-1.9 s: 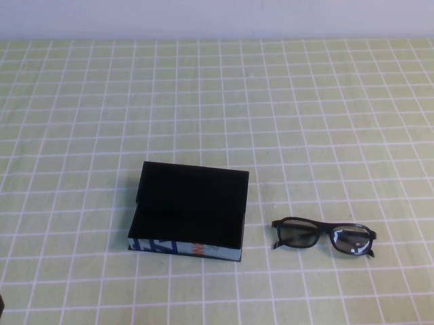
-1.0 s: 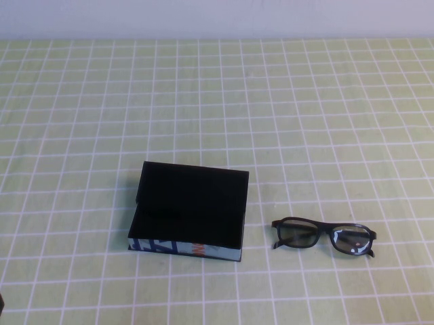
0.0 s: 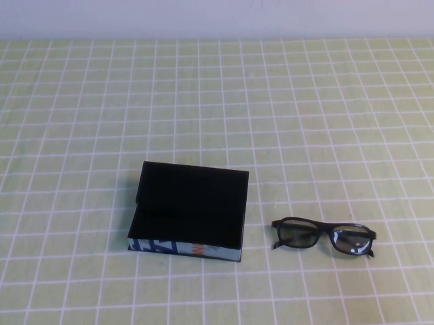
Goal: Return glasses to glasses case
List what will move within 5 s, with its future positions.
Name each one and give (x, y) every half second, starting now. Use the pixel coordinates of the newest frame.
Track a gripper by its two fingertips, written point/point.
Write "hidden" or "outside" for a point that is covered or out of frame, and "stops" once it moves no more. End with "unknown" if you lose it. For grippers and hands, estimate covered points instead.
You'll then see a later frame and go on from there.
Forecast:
black-framed glasses: (324, 236) (324, 236) (324, 236) (324, 236) (324, 236) (324, 236) (325, 232) (323, 224) stops
robot's left gripper: outside outside outside outside (21, 176)/(21, 176) (23, 182)/(23, 182) (24, 186)/(24, 186) (24, 187)/(24, 187) (25, 190)/(25, 190) stops
robot's right gripper: outside outside outside outside (367, 201)/(368, 200) (324, 227)/(335, 204) (324, 238)/(330, 224) (310, 191)/(310, 191) (306, 193)/(310, 181) (329, 211)/(334, 197) (320, 227)/(325, 215)

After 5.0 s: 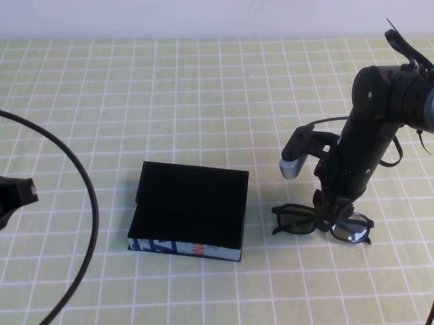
black-framed glasses: (323, 223) (281, 180) (228, 180) (185, 220) (188, 222) (190, 225) (192, 227) (192, 227) (192, 227) (191, 229) (190, 231)
black glasses case: (190, 211) (190, 211) (190, 211) (190, 211) (190, 211) (190, 211) (190, 211) (190, 211) (190, 212) (188, 221) (186, 229)
robot's left gripper: (25, 191)/(25, 191) (25, 191)/(25, 191) (25, 192)/(25, 192) (26, 199)/(26, 199) (28, 200)/(28, 200) (72, 232)/(72, 232) (125, 268)/(125, 268) (144, 267)/(144, 267) (152, 272)/(152, 272) stops
robot's right gripper: (320, 227)/(325, 215) (314, 199)/(315, 196) (195, 192)/(196, 189) (188, 224)/(188, 221) (185, 220)/(188, 211) (195, 172)/(196, 171) (249, 145)/(249, 145) (241, 162)/(242, 162) (226, 161)/(226, 161) (220, 170)/(220, 170) (186, 190)/(186, 190)

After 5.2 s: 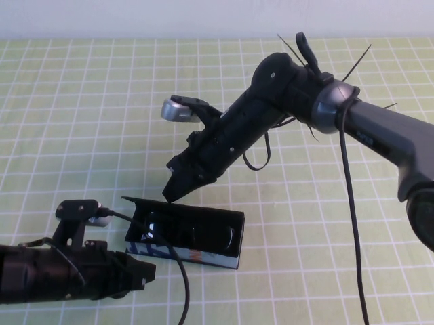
robot's left gripper: (153, 272)/(153, 272) (157, 285)/(157, 285) (133, 246)/(133, 246) (57, 170)/(58, 171) outside outside outside outside outside outside outside
robot's right gripper: (168, 196)/(169, 196) (177, 232)/(177, 232) (189, 222)/(189, 222) (232, 274)/(232, 274) (242, 211)/(242, 211) outside outside outside stops

